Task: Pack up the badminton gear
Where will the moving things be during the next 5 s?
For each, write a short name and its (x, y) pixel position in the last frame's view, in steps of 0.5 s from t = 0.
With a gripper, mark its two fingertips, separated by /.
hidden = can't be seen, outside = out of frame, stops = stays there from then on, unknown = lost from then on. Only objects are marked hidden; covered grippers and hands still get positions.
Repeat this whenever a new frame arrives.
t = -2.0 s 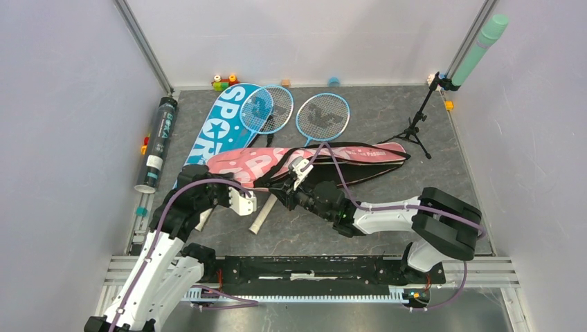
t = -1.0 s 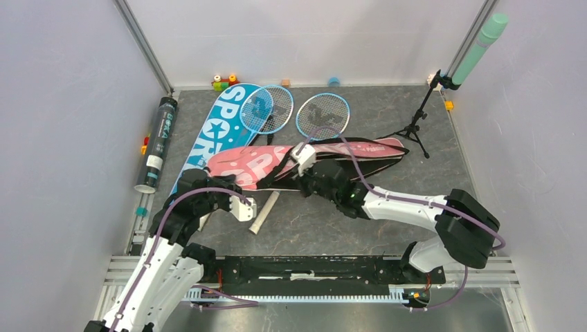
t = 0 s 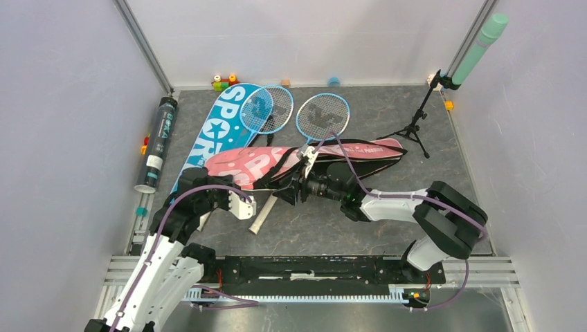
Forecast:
robot's right gripper: (273, 193)/(279, 183) (261, 189)/(266, 181) (266, 180)/(266, 180) (264, 179)/(264, 178) (263, 183)/(265, 178) (267, 177)/(267, 177) (268, 185)/(273, 177) (265, 186)/(272, 177) (263, 184)/(263, 184) (267, 176)/(267, 176) (323, 164)/(323, 164)

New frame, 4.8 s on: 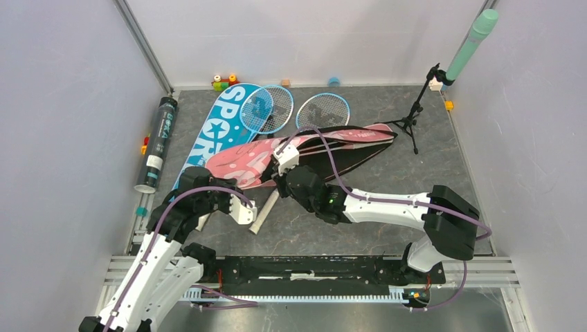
pink racket bag: (301, 157) (299, 157) (298, 155) (296, 153) (299, 155) (283, 141) (303, 129) (331, 145) (344, 136) (350, 142) (351, 143)
robot's left gripper: (234, 181)/(234, 183) (229, 184)/(229, 185) (237, 173)/(237, 174) (235, 164)/(235, 165) (243, 170)/(243, 171) (227, 179)/(228, 180) (268, 177)/(274, 187) (273, 185)/(293, 200) (286, 185)/(289, 188) (290, 190)/(293, 194) (289, 192)/(291, 195)
robot's right gripper: (277, 172)/(277, 172) (328, 177)/(329, 177) (295, 191)/(302, 172) (308, 193)/(318, 163) (296, 186)/(298, 176) (265, 153)/(265, 153) (299, 155)/(299, 155) (309, 172)/(309, 172) (322, 169)/(324, 162) (325, 177)/(338, 158) (321, 181)/(328, 170)

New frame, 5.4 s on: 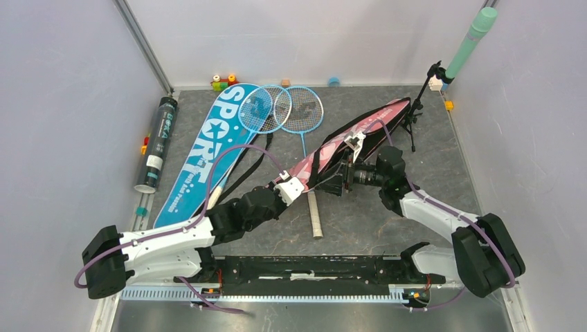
pink racket bag: (351, 144) (349, 145) (348, 145) (347, 146) (346, 144) (343, 145) (330, 154) (313, 159) (301, 155) (302, 142) (347, 135)
robot's left gripper: (289, 192)/(292, 196) (289, 193)/(292, 196) (289, 193)/(292, 197) (288, 194)/(291, 197) (286, 193)/(289, 197) (284, 190)/(288, 194) (267, 196)/(270, 200) (259, 198)/(262, 201) (255, 195)/(259, 197) (265, 179)/(269, 181) (315, 170)/(324, 176)
robot's right gripper: (315, 188)/(318, 179) (316, 187)/(318, 183) (319, 185)/(319, 185) (311, 188)/(311, 188) (305, 189)/(305, 189) (332, 158)/(332, 158) (394, 118)/(394, 118) (395, 92)/(395, 92) (363, 109)/(367, 108) (340, 107)/(361, 97) (367, 150)/(391, 146)

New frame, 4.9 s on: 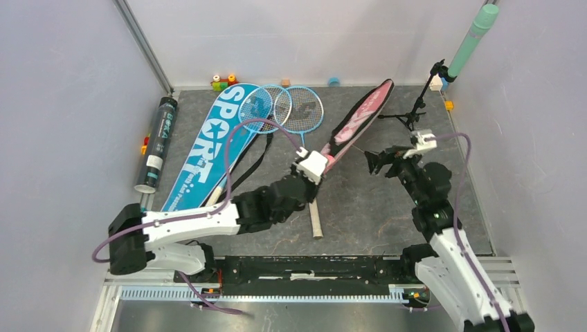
pink racket bag: (347, 132) (345, 154) stops
blue racket bag: (211, 154) (211, 154) (214, 155) (221, 157) (243, 163) (253, 165) (236, 163) (231, 134) (260, 155) (278, 177) (281, 178)
blue badminton racket: (242, 153) (242, 153) (242, 153) (250, 154) (277, 158) (292, 160) (287, 156) (278, 158) stops
blue badminton racket: (305, 157) (305, 157) (305, 157) (306, 157) (316, 157) (323, 158) stops
robot's left gripper: (314, 170)/(323, 175) (320, 167)/(345, 183) (197, 153)/(220, 144) (209, 172)/(231, 166) (255, 176)/(277, 179) (264, 177)/(279, 181) (242, 168)/(242, 168) (220, 143)/(220, 143) (257, 154)/(257, 154) (283, 184)/(283, 184) (285, 185)/(285, 185)
robot's right gripper: (367, 150)/(391, 146) (371, 155)/(395, 151) (349, 166)/(367, 159) (347, 166)/(365, 158) (346, 168)/(364, 161) (345, 169)/(364, 163) (347, 167)/(366, 161) (346, 167)/(364, 160) (324, 180)/(337, 167) (295, 174)/(310, 165) (286, 164)/(301, 159)

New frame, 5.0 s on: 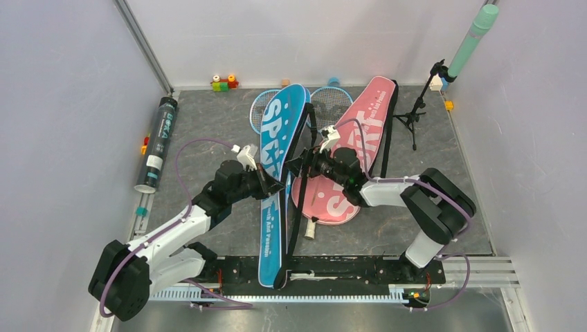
blue racket bag: (282, 178) (276, 183) (273, 181) (255, 179) (216, 173) (201, 168) (210, 174) (215, 174) (222, 166) (229, 156) (240, 158)
blue badminton racket: (276, 160) (276, 160) (276, 160) (276, 160) (276, 160) (276, 160) (271, 161) (273, 148) (286, 141) (305, 147) (311, 183)
robot's left gripper: (285, 185)/(285, 185) (279, 186)/(286, 185) (278, 181)/(278, 181) (213, 175)/(213, 175) (195, 169)/(195, 169) (195, 168)/(195, 168) (202, 169)/(202, 169) (204, 168)/(204, 168) (214, 166)/(214, 166) (219, 147)/(219, 147) (232, 144)/(232, 144)
robot's right gripper: (285, 163)/(300, 159) (285, 162)/(285, 162) (286, 166)/(286, 166) (307, 160)/(307, 160) (296, 176)/(298, 159) (267, 157)/(282, 150) (266, 165)/(275, 161) (277, 157)/(277, 157) (288, 129)/(288, 129) (319, 161)/(319, 161) (316, 195)/(316, 195)

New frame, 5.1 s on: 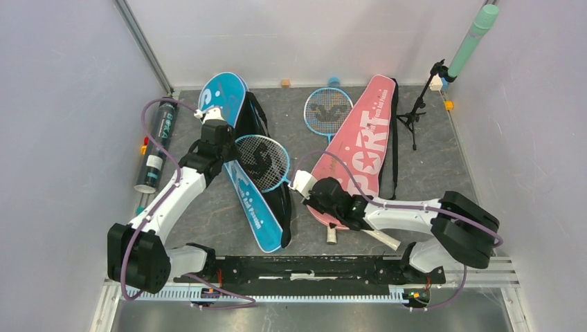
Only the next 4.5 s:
blue racket bag: (243, 160) (260, 183) (259, 185) (259, 184) (257, 183) (249, 180) (246, 179) (251, 180) (249, 173) (261, 185)
blue badminton racket: (310, 189) (285, 182) (279, 187) (276, 188) (274, 188) (266, 182) (262, 175) (267, 180) hidden (271, 188)
robot's left gripper: (237, 148)/(237, 148) (262, 169)/(262, 169) (263, 175)/(263, 175) (265, 173)/(265, 173) (265, 174)/(265, 174) (261, 172)/(261, 172) (256, 172)/(256, 172) (262, 174)/(262, 174) (268, 168)/(268, 168) (273, 180)/(273, 180)
robot's right gripper: (311, 195)/(311, 195) (279, 177)/(279, 177) (272, 194)/(284, 182) (297, 228)/(305, 212) (300, 228)/(302, 225) (290, 221)/(293, 217) (294, 212)/(297, 208) (295, 212)/(299, 208) (265, 233)/(267, 230) (267, 208)/(273, 192)

